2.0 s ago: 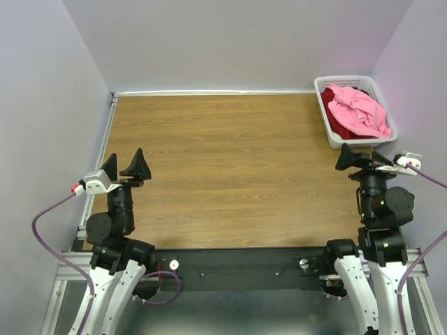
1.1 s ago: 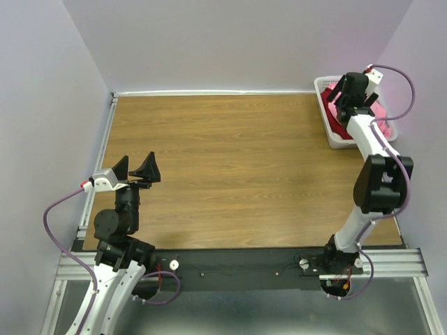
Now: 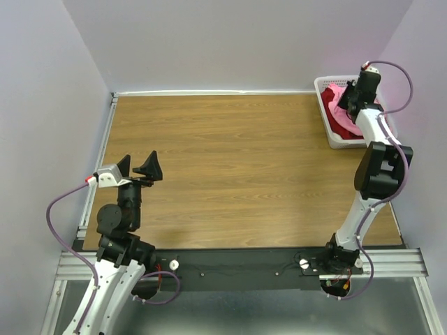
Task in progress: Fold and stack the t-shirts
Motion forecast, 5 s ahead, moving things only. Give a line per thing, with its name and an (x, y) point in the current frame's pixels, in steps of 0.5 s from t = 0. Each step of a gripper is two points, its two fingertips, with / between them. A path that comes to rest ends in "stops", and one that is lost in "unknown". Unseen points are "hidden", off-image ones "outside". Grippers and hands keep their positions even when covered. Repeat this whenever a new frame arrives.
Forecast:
pink t-shirt: (358, 112) (330, 114) (250, 159) (241, 165) (242, 164) (243, 163) (239, 163) (228, 162) (224, 162) (219, 162) (230, 161)
robot's left gripper: (129, 154)/(153, 150) (125, 155)/(149, 152) (129, 155)/(153, 151) (146, 154)/(168, 151) (179, 154)/(196, 150) (217, 174)/(226, 174) (217, 185)/(225, 186) (184, 177)/(192, 177) (168, 166)/(178, 166) (171, 153)/(186, 152) (172, 166)/(187, 165)
robot's right gripper: (341, 101)/(341, 101) (266, 91)/(266, 91) (188, 149)/(201, 145) (249, 172)/(261, 169) (252, 190)/(262, 187) (254, 188)/(264, 185) (269, 166)/(279, 165) (288, 150)/(295, 153) (278, 154)/(284, 157) (267, 163)/(267, 163) (301, 145)/(301, 145)

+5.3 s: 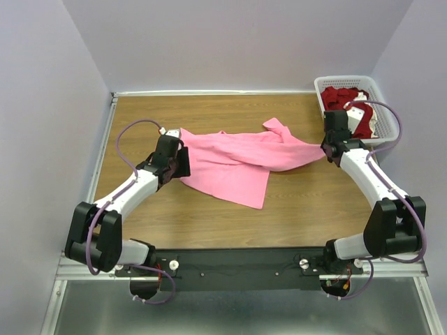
pink t-shirt: (241, 161) (244, 161) (242, 161) (232, 159) (222, 158) (218, 158) (217, 158) (217, 158) (219, 155) (223, 154) (227, 156)
robot's left gripper: (173, 170)/(188, 169) (201, 174)/(214, 176) (199, 182)/(207, 183) (174, 167)/(175, 167) (147, 153)/(161, 150) (169, 191)/(182, 189) (178, 201)/(190, 199) (179, 204)/(189, 202) (184, 200)/(184, 200) (162, 164)/(162, 164) (152, 154)/(152, 154)
robot's right gripper: (334, 145)/(334, 145) (327, 140)/(327, 140) (319, 141)/(319, 141) (318, 145)/(318, 145) (309, 154)/(309, 154) (301, 158)/(301, 158) (300, 158)/(300, 158) (299, 159)/(299, 159) (299, 160)/(299, 160) (309, 170)/(312, 171) (304, 184)/(308, 186)

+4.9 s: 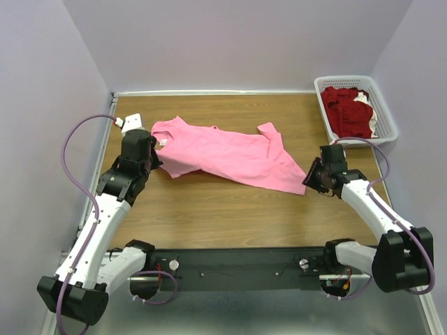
pink t-shirt: (227, 156) (227, 156) (227, 156) (227, 156) (223, 144) (206, 101) (195, 112) (213, 180) (235, 198) (239, 178) (239, 179)
robot's left gripper: (153, 154)/(153, 154) (152, 154)/(152, 154) (158, 152)/(158, 152) (160, 151)/(160, 151) (159, 143)/(159, 143) (92, 30)/(92, 30) outside (84, 65)/(84, 65) (158, 123)/(158, 123) (160, 114)/(160, 114) (161, 121)/(161, 121)
robot's right gripper: (304, 182)/(310, 185) (298, 186)/(306, 189) (299, 192)/(308, 196) (300, 192)/(305, 194) (301, 177)/(301, 177) (326, 48)/(326, 48) (415, 52)/(415, 52) (356, 91)/(356, 91) (312, 142)/(312, 142) (315, 129)/(315, 129) (317, 131)/(317, 131)

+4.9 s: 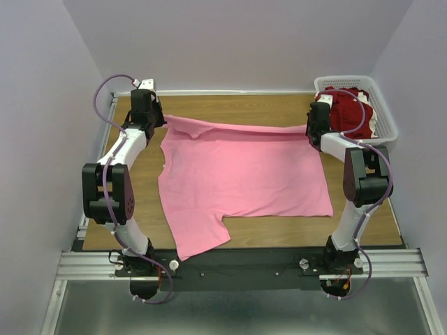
robot's left gripper: (160, 117)/(160, 117) (161, 124)/(161, 124) (167, 142)/(167, 142) (168, 143)/(168, 143) (168, 142)/(168, 142) (169, 147)/(169, 147) (170, 151)/(170, 151) (174, 146)/(174, 146) (175, 150)/(175, 150) (177, 160)/(177, 160) (186, 165)/(186, 165)
robot's right gripper: (317, 129)/(317, 129) (318, 134)/(318, 134) (319, 138)/(319, 138) (320, 144)/(320, 144) (322, 145)/(322, 145) (321, 156)/(321, 156) (316, 155)/(326, 157) (300, 140)/(313, 142) (275, 148)/(287, 149) (271, 150)/(283, 151) (270, 150)/(281, 151)

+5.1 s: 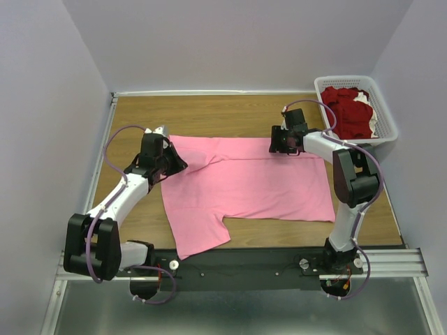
robot's left gripper: (187, 164)/(187, 164) (189, 165)/(189, 165) (187, 165)/(187, 165) (188, 140)/(188, 140) (191, 127)/(191, 127) (193, 125)/(193, 125) (193, 125)/(193, 125) (194, 125)/(194, 125) (193, 127)/(193, 127) (185, 137)/(185, 137) (181, 157)/(181, 157)
robot's right gripper: (270, 151)/(281, 151) (269, 151)/(280, 152) (268, 151)/(280, 152) (249, 153)/(258, 151) (212, 149)/(217, 145) (197, 160)/(200, 158) (196, 157)/(200, 154) (197, 156)/(200, 153) (200, 155)/(200, 155) (207, 157)/(207, 157) (212, 170)/(212, 170)

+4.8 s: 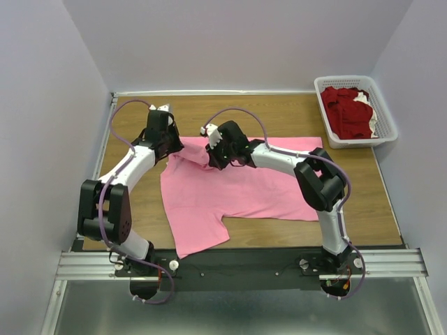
pink t-shirt: (239, 186) (239, 186) (239, 186) (239, 186) (239, 188) (239, 188) (239, 188) (237, 181) (234, 172) (231, 163) (230, 163)
robot's left gripper: (182, 145)/(182, 145) (181, 167)/(181, 167) (181, 170)/(181, 170) (182, 183)/(182, 183) (178, 187)/(185, 185) (169, 146)/(177, 143) (178, 147)/(179, 146) (163, 141)/(163, 141) (162, 126)/(163, 126) (143, 117)/(156, 111) (150, 182)/(159, 179)
robot's right gripper: (209, 165)/(209, 165) (214, 172)/(214, 172) (216, 172)/(216, 172) (215, 171)/(216, 171) (215, 175)/(219, 170) (257, 148)/(263, 147) (282, 140)/(288, 140) (290, 139)/(296, 140) (287, 123)/(294, 125) (289, 117)/(301, 120) (279, 161)/(292, 162)

